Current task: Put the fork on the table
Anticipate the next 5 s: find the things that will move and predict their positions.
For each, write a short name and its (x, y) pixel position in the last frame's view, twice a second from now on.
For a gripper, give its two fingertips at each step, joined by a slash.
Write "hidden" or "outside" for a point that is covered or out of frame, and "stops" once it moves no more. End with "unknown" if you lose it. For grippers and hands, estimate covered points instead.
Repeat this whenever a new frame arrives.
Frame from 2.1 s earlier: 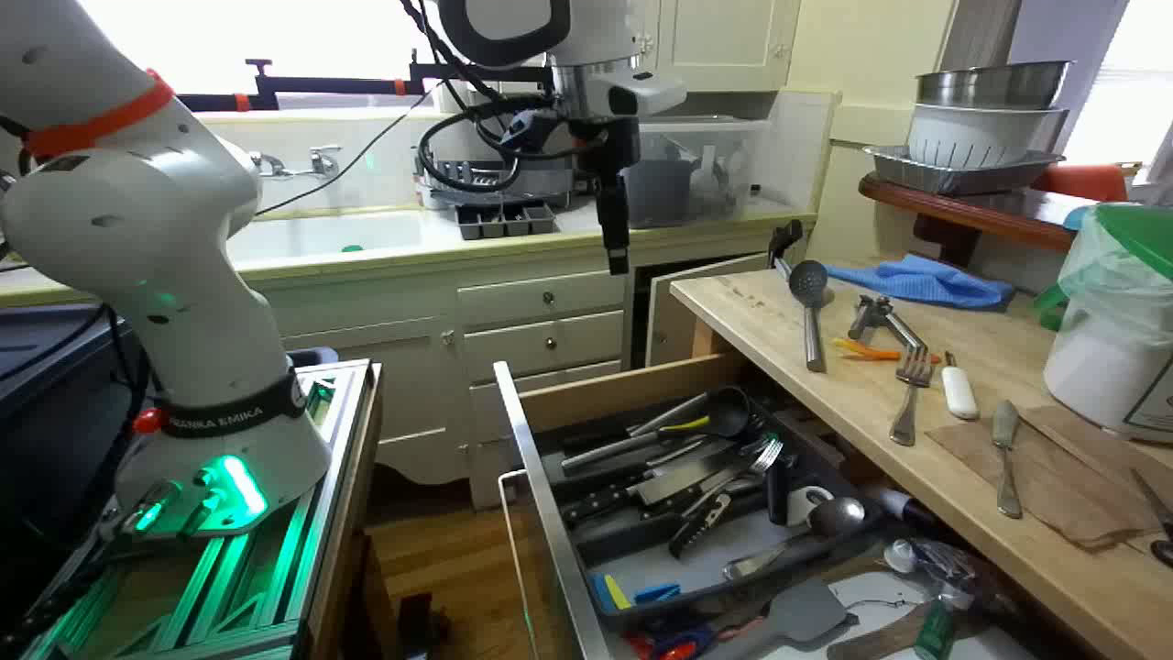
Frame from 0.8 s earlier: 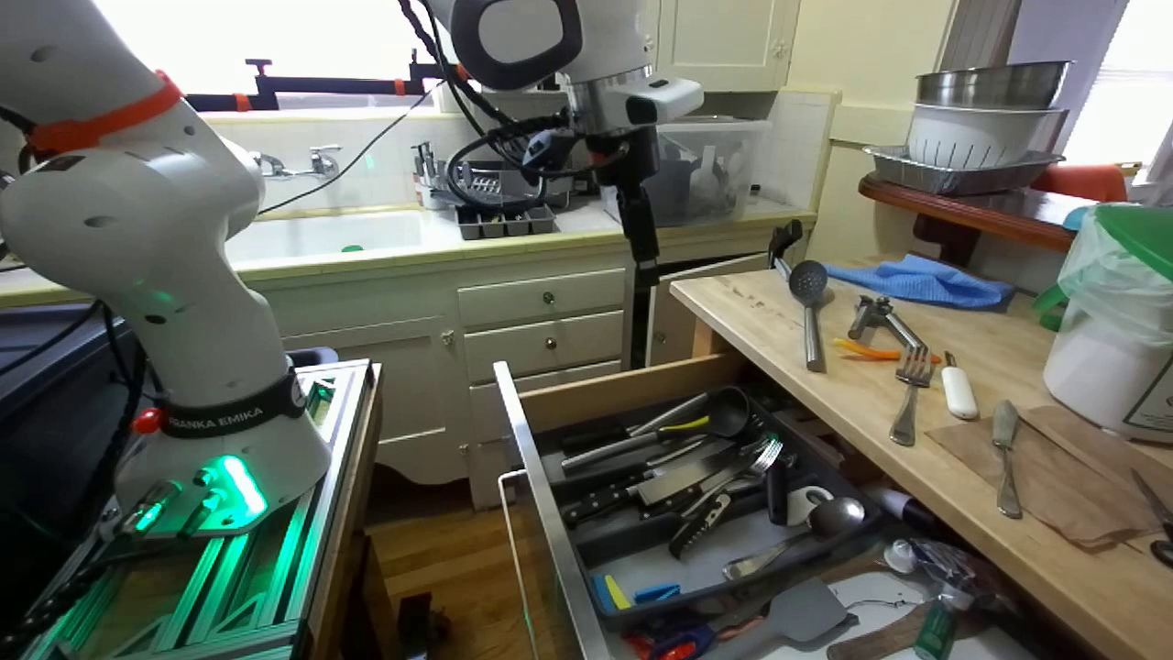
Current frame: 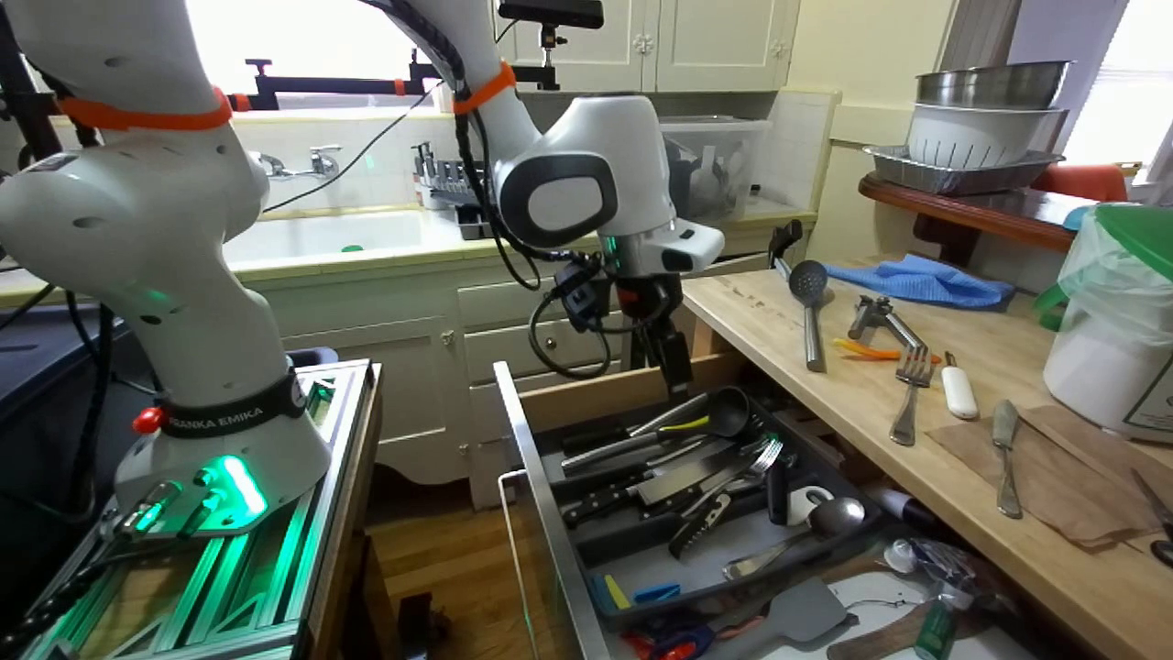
gripper: (679, 401)/(656, 367) (685, 424)/(662, 388) (705, 428)/(676, 393) (731, 444)/(698, 411) (753, 465)/(720, 431) (744, 477)/(722, 453) (742, 482)/(725, 463) (741, 485)/(731, 474) (741, 487)/(730, 475) (737, 483)/(734, 480) (749, 473)/(746, 469)

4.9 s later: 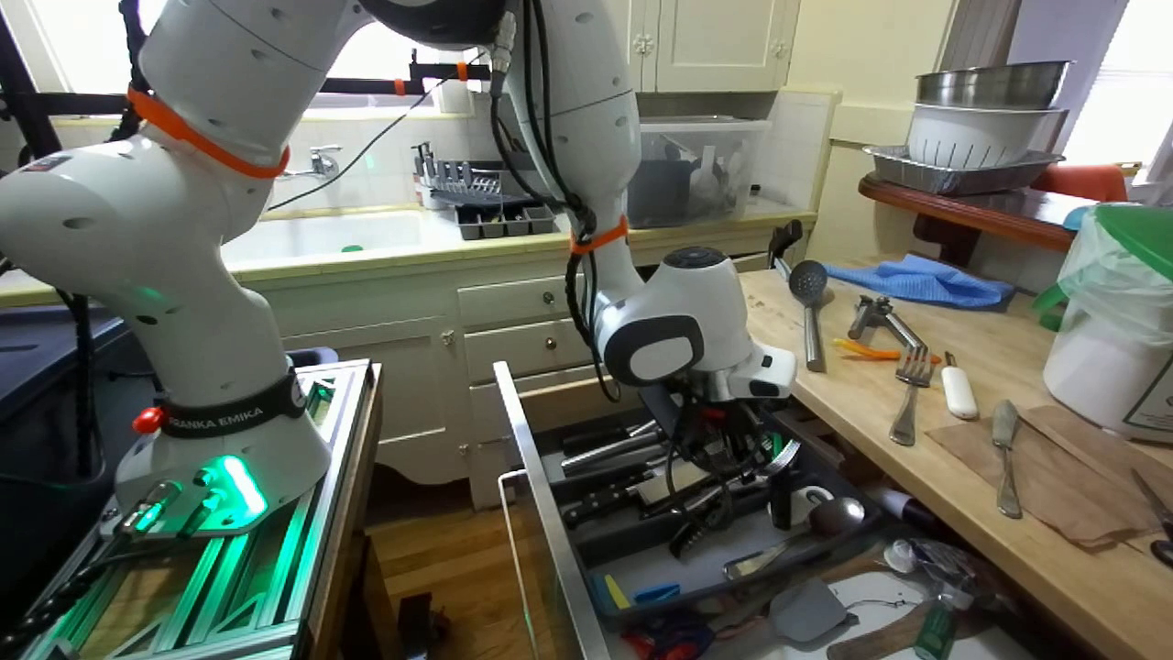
silver fork: (731, 478) (726, 458) (716, 417) (756, 342) (782, 304) (783, 299) (772, 306) (774, 307) (783, 297) (779, 312) (781, 319)
gripper: (746, 479)/(743, 475) (734, 457)/(732, 452) (705, 432)/(705, 427) (764, 344)/(762, 340) (807, 284)/(803, 280) (793, 294)/(787, 292) (776, 304)/(771, 302) (778, 303)/(772, 302) (784, 289)/(779, 288) (777, 305)/(772, 304) (782, 311)/(776, 311)

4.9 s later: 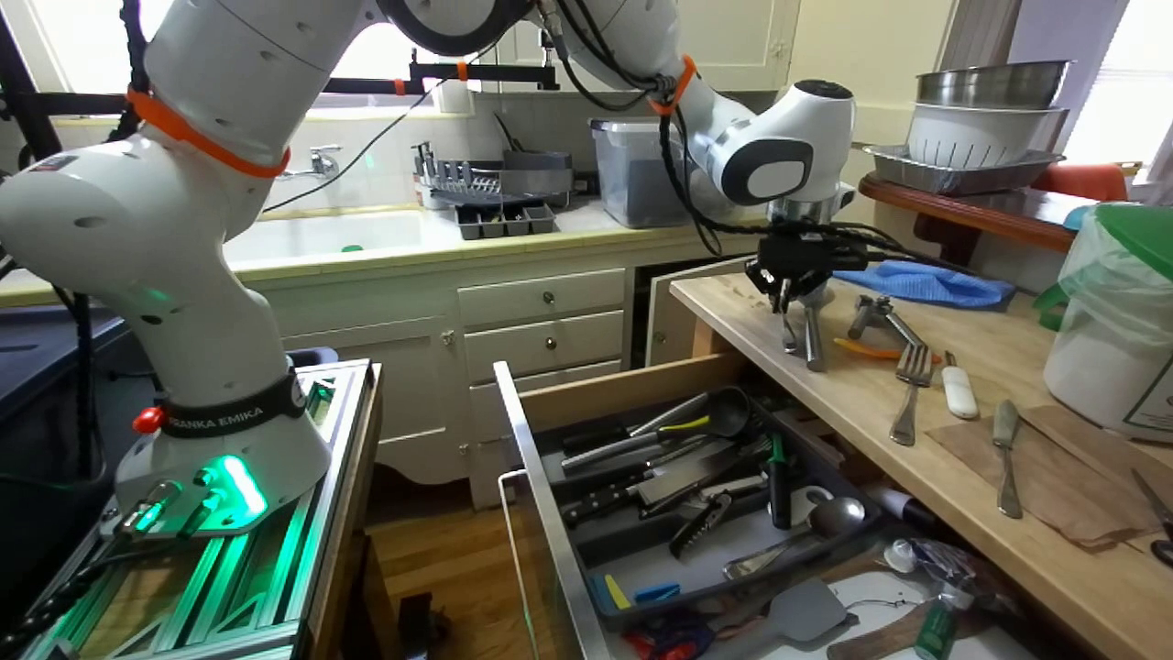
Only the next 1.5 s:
gripper: (781, 311)/(776, 311) (780, 310)/(774, 310) (806, 291)/(774, 293) (875, 230)/(804, 231)

